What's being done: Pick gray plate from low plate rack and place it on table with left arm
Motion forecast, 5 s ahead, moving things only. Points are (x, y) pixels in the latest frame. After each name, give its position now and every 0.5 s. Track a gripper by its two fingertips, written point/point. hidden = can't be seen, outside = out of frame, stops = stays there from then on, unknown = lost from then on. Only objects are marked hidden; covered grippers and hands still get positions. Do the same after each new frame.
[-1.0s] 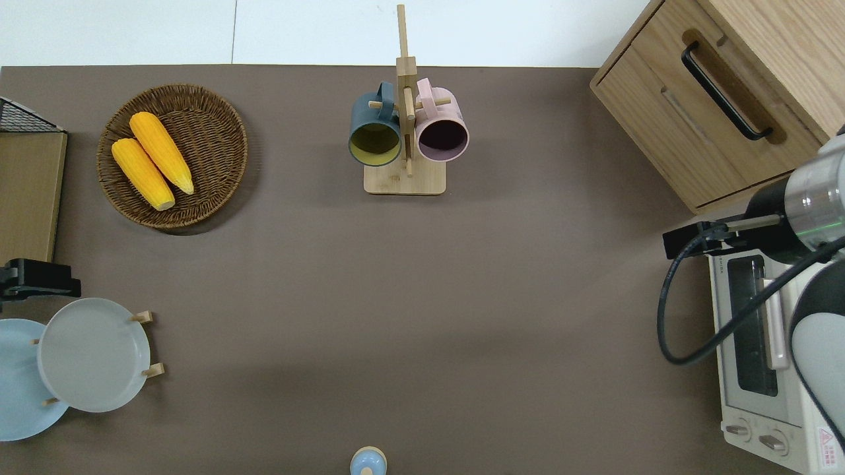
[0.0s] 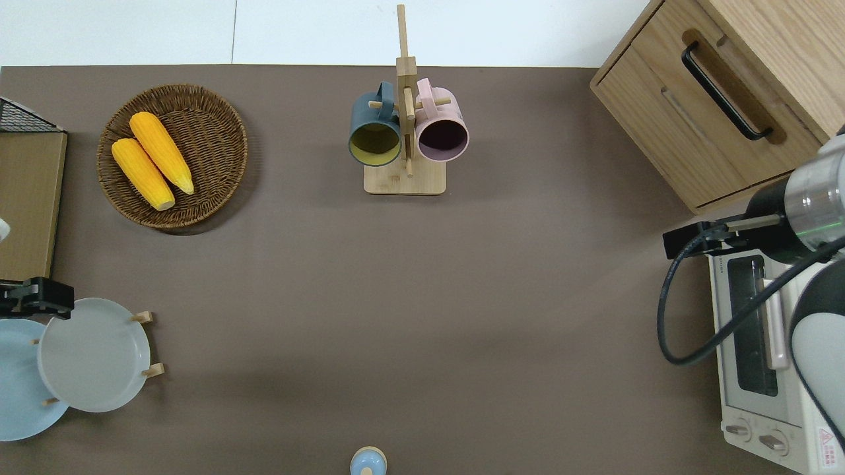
gray plate: (94, 355) (94, 355) (94, 355) (94, 355) (94, 355) (94, 353) (87, 349) (82, 343) (121, 336) (166, 333) (221, 338)
robot's left gripper: (66, 312)/outside (53, 348)/outside (75, 366)/outside (61, 368)/(5, 376) (57, 371)/(40, 375) (56, 370)/(46, 372) (50, 364)/(41, 366) (29, 362)/(20, 364) (58, 354)/(49, 356) (119, 347)/(112, 350) (189, 349)/(182, 351)

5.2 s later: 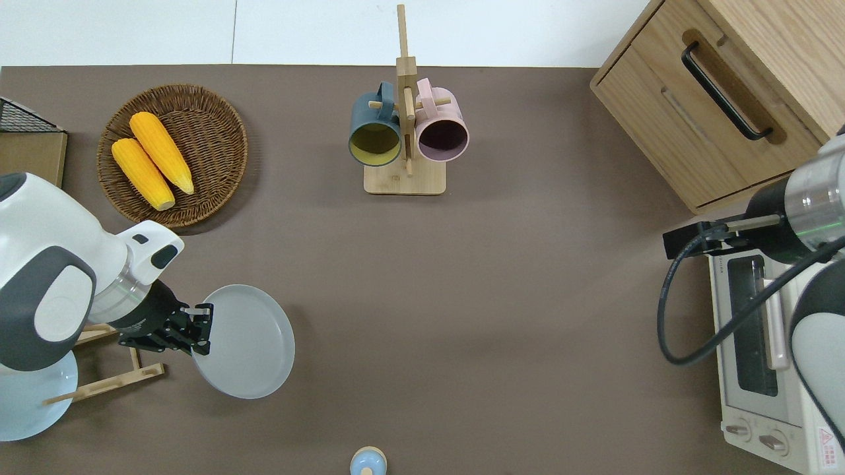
gray plate: (243, 340) (260, 347) (267, 345) (273, 343) (278, 341) stops
robot's left gripper: (206, 350)/(200, 352) (226, 352)/(220, 354) (234, 349)/(227, 351) (239, 344)/(228, 346) (256, 331)/(222, 339) (253, 329)/(215, 338) (235, 302)/(185, 312) (212, 279)/(154, 289) (186, 268)/(121, 281) (165, 270)/(95, 286) (140, 275)/(66, 293)

